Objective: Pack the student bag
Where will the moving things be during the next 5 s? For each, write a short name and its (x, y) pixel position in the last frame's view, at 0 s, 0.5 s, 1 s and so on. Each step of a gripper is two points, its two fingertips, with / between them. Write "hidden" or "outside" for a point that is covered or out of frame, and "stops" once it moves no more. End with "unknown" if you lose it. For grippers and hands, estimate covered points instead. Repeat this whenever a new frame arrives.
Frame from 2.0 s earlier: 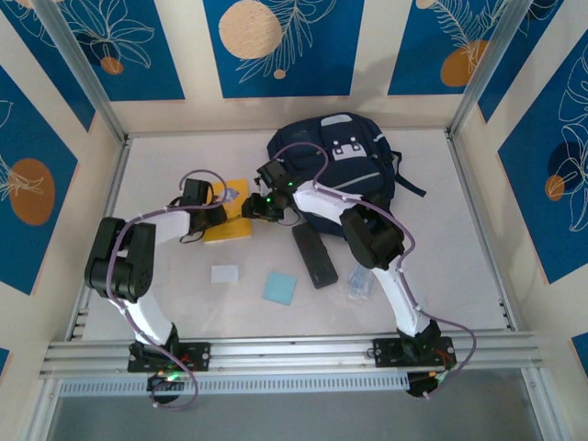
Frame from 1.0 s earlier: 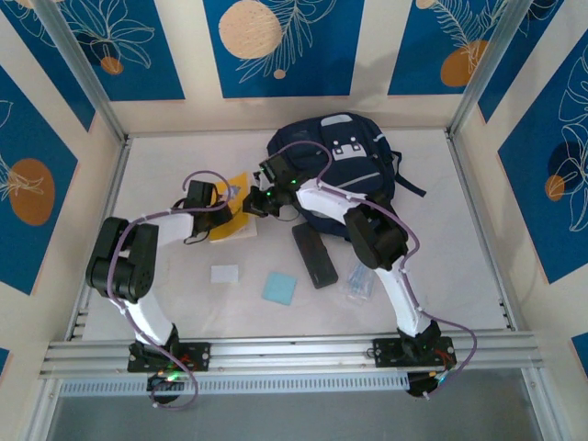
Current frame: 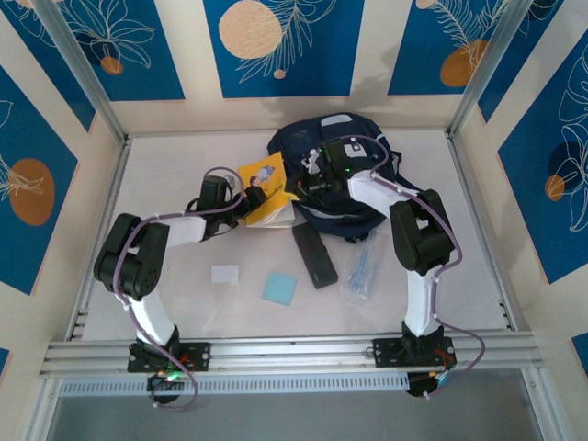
yellow book: (266, 191) (269, 189) (259, 168) (272, 163) (291, 162) (321, 161) (398, 165) (428, 170) (426, 175) (423, 181) (420, 186)
robot's left gripper: (249, 212)/(266, 197) (257, 199)/(260, 196) (250, 179)/(252, 177) (239, 171)/(240, 169) (237, 183)/(242, 172) (257, 196)/(275, 190) (318, 187)/(332, 196) (342, 201)/(352, 213) (349, 218)/(350, 220) (352, 206)/(353, 206) (353, 199)/(353, 199)
robot's right gripper: (283, 191)/(283, 192) (289, 192)/(289, 192) (278, 181)/(294, 199) (251, 185)/(261, 205) (256, 187)/(256, 187) (325, 173)/(327, 175) (402, 179)/(403, 181) (425, 193)/(426, 195) (424, 192)/(424, 195) (421, 199)/(422, 201) (418, 204)/(419, 207)

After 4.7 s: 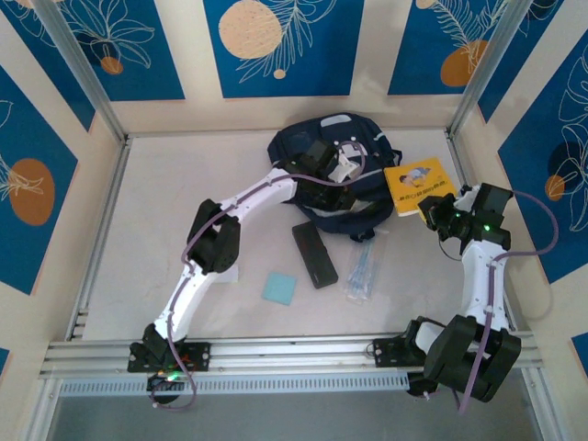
yellow book: (421, 186) (420, 186) (420, 186) (420, 186) (420, 186) (420, 186) (420, 186) (395, 188) (364, 190) (337, 175) (334, 173)
robot's left gripper: (351, 203)/(354, 204) (352, 197)/(356, 199) (351, 200)/(358, 205) (349, 210)/(356, 216) (349, 216)/(356, 223) (350, 213)/(356, 218) (352, 211)/(352, 211) (336, 170)/(337, 170) (343, 149)/(344, 149) (342, 155)/(342, 155) (339, 158)/(339, 158)
robot's right gripper: (419, 204)/(420, 206) (418, 205)/(419, 207) (418, 205)/(419, 207) (418, 205)/(419, 207) (418, 205)/(419, 207) (418, 205)/(419, 207) (418, 205)/(418, 208) (427, 208)/(428, 210) (378, 208)/(378, 210) (337, 188)/(338, 189) (334, 184)/(341, 194)

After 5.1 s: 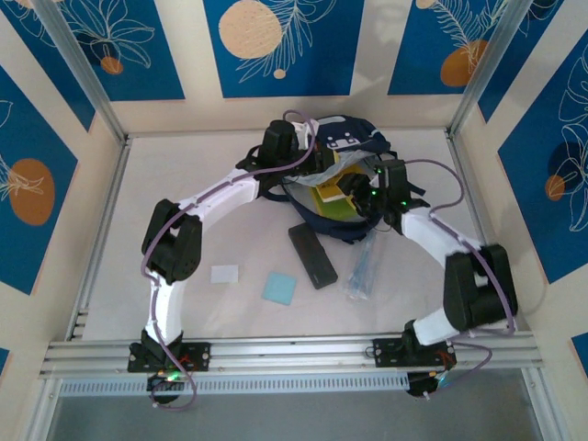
yellow book: (334, 173) (336, 187) hidden hidden hidden hidden hidden hidden hidden hidden hidden
navy backpack: (329, 175) (329, 175) (328, 174) (328, 174) (325, 175) (316, 177) stops
robot's left gripper: (339, 159)/(339, 158) (338, 165)/(339, 165) (279, 170)/(295, 163) (265, 178)/(280, 170) (280, 169)/(280, 168) (265, 197)/(265, 197) (268, 188)/(268, 187) (271, 187)/(272, 187) (269, 189)/(269, 189) (270, 188)/(270, 187) (266, 179)/(266, 179)
robot's right gripper: (338, 184)/(348, 197) (362, 204)/(380, 221) (359, 199)/(382, 220) (353, 202)/(374, 221) (345, 206)/(362, 221) (346, 185)/(363, 197) (328, 194)/(348, 200) (271, 226)/(287, 226) (268, 210)/(280, 210) (280, 214)/(281, 214) (309, 241)/(311, 241)

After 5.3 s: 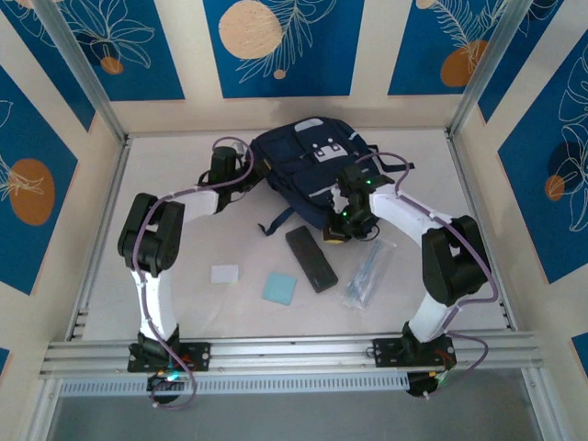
navy backpack: (316, 174) (304, 172) (300, 175) (303, 175) (293, 169) (289, 167) (291, 166) (290, 167) (287, 168) (284, 168) (281, 169)
robot's left gripper: (264, 170)/(268, 166) (254, 199)/(265, 181) (272, 184)/(272, 183) (269, 184)/(270, 183) (242, 188)/(259, 171) (238, 206)/(250, 187) (253, 212)/(263, 190) (255, 219)/(266, 195) (262, 213)/(266, 199) (260, 205)/(260, 204) (247, 206)/(247, 205)
robot's right gripper: (326, 241)/(327, 241) (276, 212)/(277, 212) (265, 228)/(266, 228) (326, 243)/(327, 244) (301, 216)/(302, 216) (267, 204)/(268, 205) (268, 205)/(269, 206) (265, 204)/(266, 204) (271, 216)/(272, 216) (295, 224)/(296, 224) (339, 200)/(340, 200)

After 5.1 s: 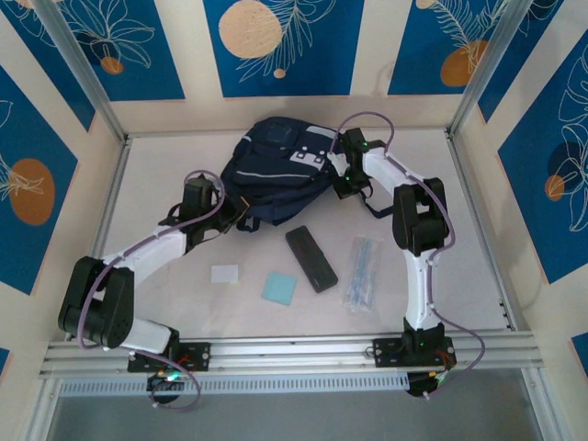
navy backpack: (280, 169) (275, 169) (264, 175) stops
robot's left gripper: (245, 206)/(245, 205) (230, 203)/(231, 203) (192, 196)/(208, 183) (221, 189)/(230, 183) (226, 202)/(233, 198) (225, 198)/(232, 193) (224, 186)/(233, 180) (223, 185)/(235, 179) (222, 185)/(235, 179) (249, 191)/(265, 187) (266, 217)/(283, 214)
robot's right gripper: (343, 194)/(344, 193) (334, 203)/(339, 201) (313, 194)/(325, 192) (289, 188)/(300, 189) (289, 190)/(296, 192) (281, 192)/(288, 194) (271, 197)/(277, 199) (264, 198)/(271, 199) (264, 198)/(270, 200) (316, 192)/(331, 201) (319, 197)/(319, 197)

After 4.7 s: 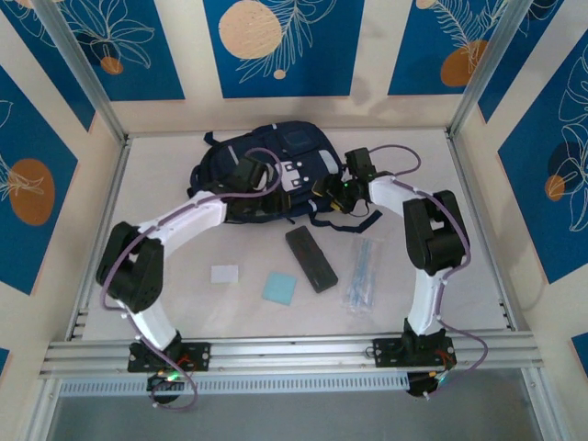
navy backpack: (267, 172) (265, 171) (263, 171) (262, 171) (264, 171) (276, 172) (291, 174) (295, 175) (294, 175) (298, 173) (306, 170)
black pencil case: (311, 259) (311, 259) (311, 259) (311, 259) (311, 259) (311, 259) (311, 259) (311, 259) (314, 260) (325, 262) (330, 263)
robot's left gripper: (267, 205)/(284, 203) (263, 212)/(278, 209) (265, 210)/(273, 209) (263, 211)/(264, 211) (245, 207)/(245, 207) (250, 202)/(251, 202) (286, 200)/(286, 200) (287, 209)/(287, 209) (242, 200)/(242, 200) (237, 212)/(237, 212) (262, 201)/(262, 201)
robot's right gripper: (316, 192)/(331, 204) (317, 197)/(318, 197) (313, 197)/(314, 198) (313, 197)/(314, 198) (315, 198)/(315, 198) (336, 180)/(337, 181) (326, 186)/(340, 210) (296, 198)/(298, 203) (307, 202)/(308, 202) (343, 181)/(343, 181) (346, 172)/(356, 183)

